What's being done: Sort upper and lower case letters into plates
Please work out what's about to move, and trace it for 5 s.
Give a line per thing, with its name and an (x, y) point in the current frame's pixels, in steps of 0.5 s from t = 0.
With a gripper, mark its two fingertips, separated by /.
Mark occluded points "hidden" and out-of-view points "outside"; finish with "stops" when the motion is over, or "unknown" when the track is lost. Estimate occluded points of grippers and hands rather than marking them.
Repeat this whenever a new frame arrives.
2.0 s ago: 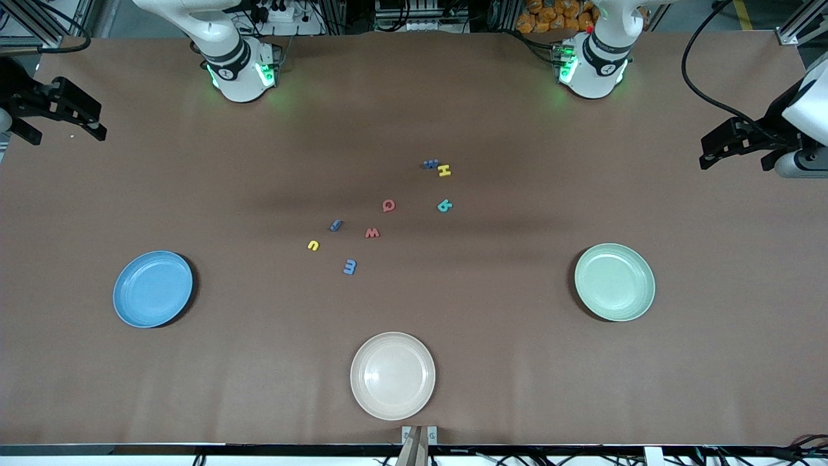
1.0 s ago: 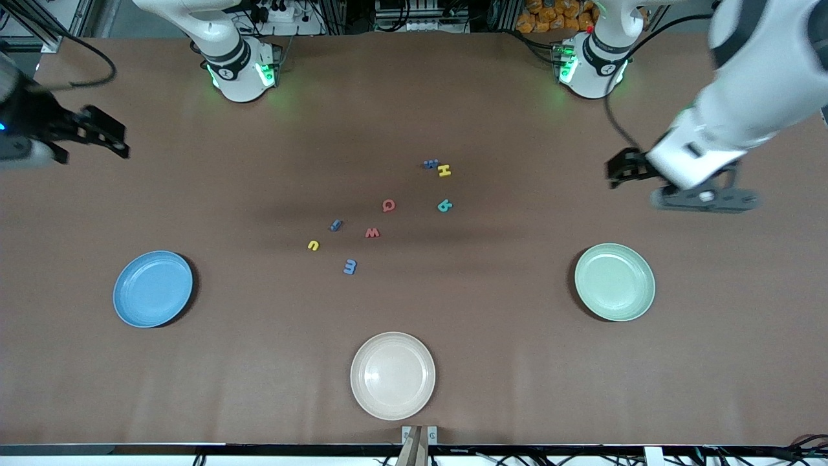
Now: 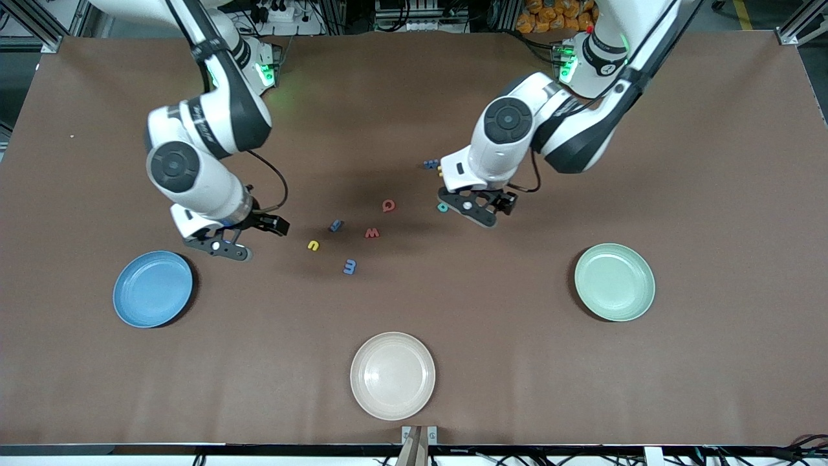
robot's left gripper: (461, 191)/(495, 210) (452, 189)/(479, 210) (442, 187)/(467, 206) (437, 191)/(461, 210) (435, 195)/(459, 214) (437, 201)/(455, 214) (442, 209)/(450, 215) (502, 244)/(512, 247) (583, 261)/(595, 262) (616, 262)/(631, 263) (607, 264)/(642, 266)
robot's right gripper: (242, 221)/(279, 231) (256, 213)/(286, 233) (261, 222)/(289, 241) (283, 225)/(312, 240) (297, 237)/(325, 249) stops

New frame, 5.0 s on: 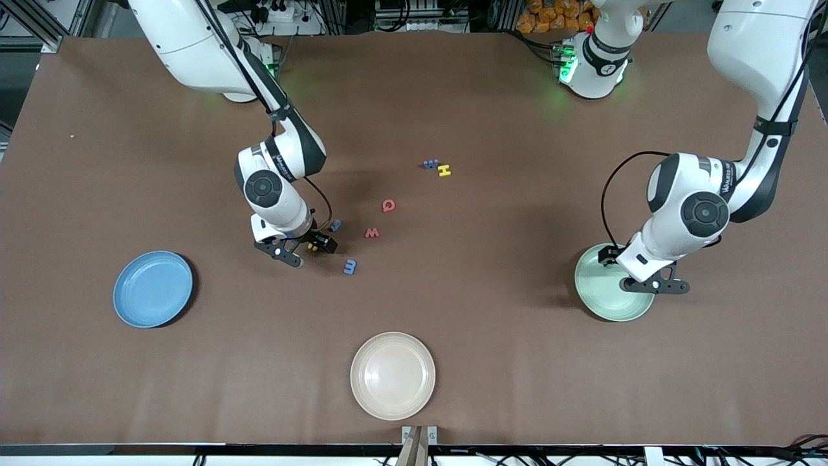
yellow letter u: (313, 245) (313, 245) (313, 245) (313, 245) hidden hidden hidden hidden (150, 286) stops
robot's left gripper: (607, 265)/(641, 266) (558, 248)/(596, 245) (491, 219)/(527, 210) (450, 194)/(484, 185) (425, 183)/(457, 175) (424, 182)/(454, 174) (430, 179)/(459, 170) (425, 175)/(453, 166) (426, 176)/(453, 168) (430, 174)/(454, 167) (431, 173)/(452, 167)
robot's right gripper: (301, 236)/(329, 249) (302, 237)/(329, 250) (306, 241)/(326, 251) (313, 246)/(321, 250) (300, 249)/(308, 253) (255, 266)/(263, 271) (184, 273)/(193, 277) (145, 273)/(154, 276) (134, 273)/(158, 280) (142, 271)/(173, 281) (154, 271)/(186, 282)

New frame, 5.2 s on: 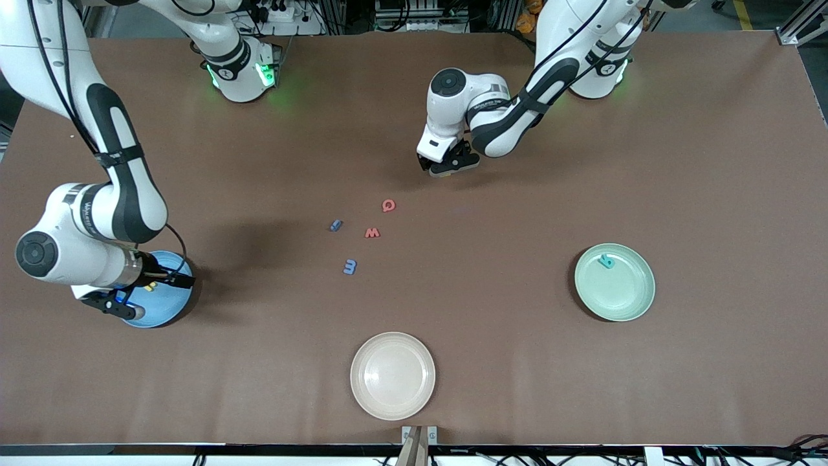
yellow letter H: hidden hidden (465, 197) (520, 237) (579, 259) (627, 268) stops
robot's left gripper: (432, 172)/(452, 167) (438, 174)/(449, 171) (452, 197)/(463, 194) (512, 241)/(524, 237) (585, 267)/(599, 265) (623, 268)/(637, 267) (610, 271)/(647, 270) (591, 266)/(629, 265) (566, 261)/(603, 257) (529, 251)/(564, 244) (506, 241)/(541, 233)
robot's right gripper: (160, 270)/(192, 281) (181, 269)/(212, 282) (222, 265)/(252, 282) (278, 230)/(306, 251) (304, 217)/(327, 239) (317, 213)/(340, 233) (323, 214)/(346, 233) (323, 215)/(345, 234) (332, 225)/(340, 232) (336, 227)/(338, 229) (313, 242)/(316, 244)

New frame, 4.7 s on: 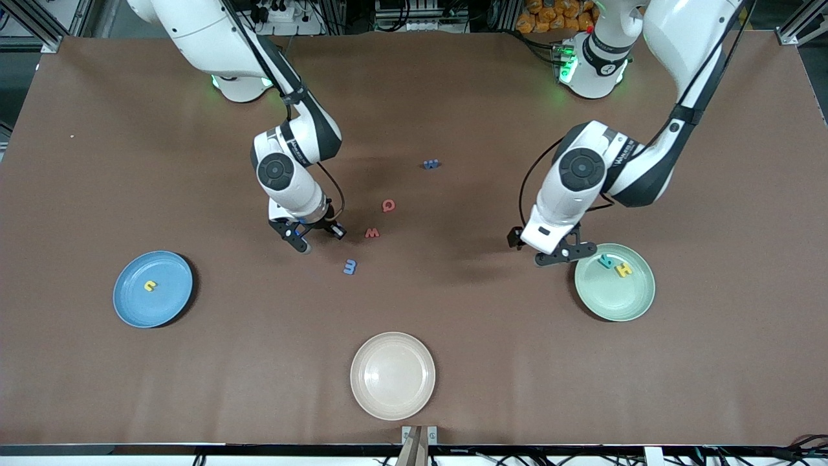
robot's left gripper: (519, 247)/(554, 239) (496, 236)/(532, 229) (460, 214)/(495, 208) (435, 192)/(469, 188) (414, 174)/(446, 169) (414, 175)/(445, 170) (415, 171)/(446, 166) (418, 167)/(448, 162) (419, 167)/(446, 163) (417, 168)/(441, 164) (423, 168)/(435, 166)
robot's right gripper: (334, 231)/(337, 233) (288, 243)/(291, 245) (218, 251)/(222, 253) (163, 264)/(167, 266) (131, 268)/(137, 270) (122, 266)/(152, 274) (128, 264)/(163, 273) (164, 263)/(198, 275) (169, 263)/(203, 275) (176, 263)/(209, 276) (194, 261)/(227, 276)

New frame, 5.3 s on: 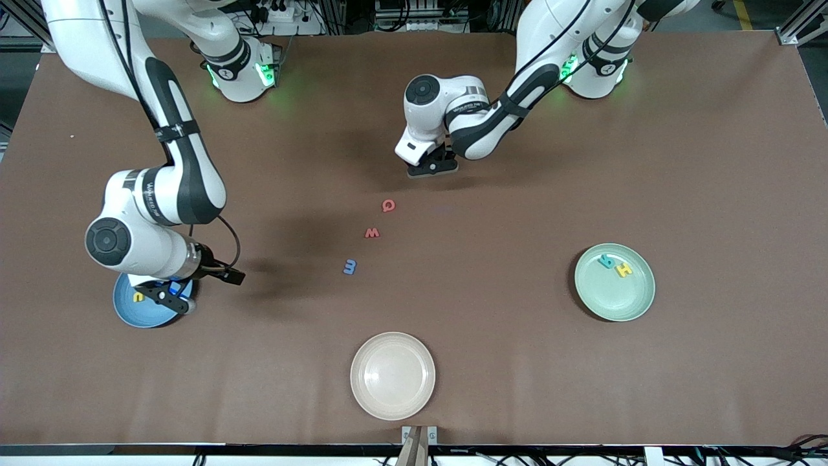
robot's left gripper: (424, 170)/(437, 168) (445, 205)/(459, 202) (496, 241)/(511, 239) (539, 260)/(554, 258) (606, 265)/(622, 266) (615, 268)/(634, 269) (583, 275)/(622, 279) (603, 267)/(646, 271) (614, 261)/(661, 264) (615, 256)/(662, 259) (603, 253)/(650, 257)
robot's right gripper: (209, 260)/(241, 276) (260, 257)/(292, 270) (314, 243)/(341, 263) (346, 222)/(363, 251) (354, 223)/(367, 252) (370, 220)/(379, 249) (372, 219)/(380, 247) (369, 219)/(377, 248) (371, 223)/(377, 246) (374, 231)/(377, 239) (344, 241)/(348, 250)

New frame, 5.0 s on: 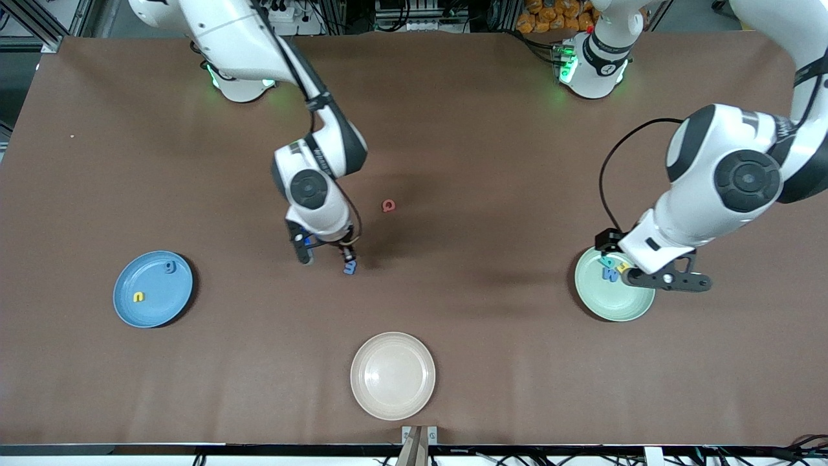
robot's left gripper: (605, 253)/(651, 257) (555, 240)/(598, 250) (488, 225)/(528, 237) (430, 216)/(467, 225) (406, 209)/(441, 215) (390, 210)/(424, 214) (382, 207)/(415, 212) (379, 205)/(411, 210) (371, 205)/(402, 210) stops
robot's right gripper: (347, 241)/(351, 250) (283, 250)/(289, 258) (209, 253)/(217, 259) (153, 260)/(163, 265) (125, 258)/(152, 270) stops

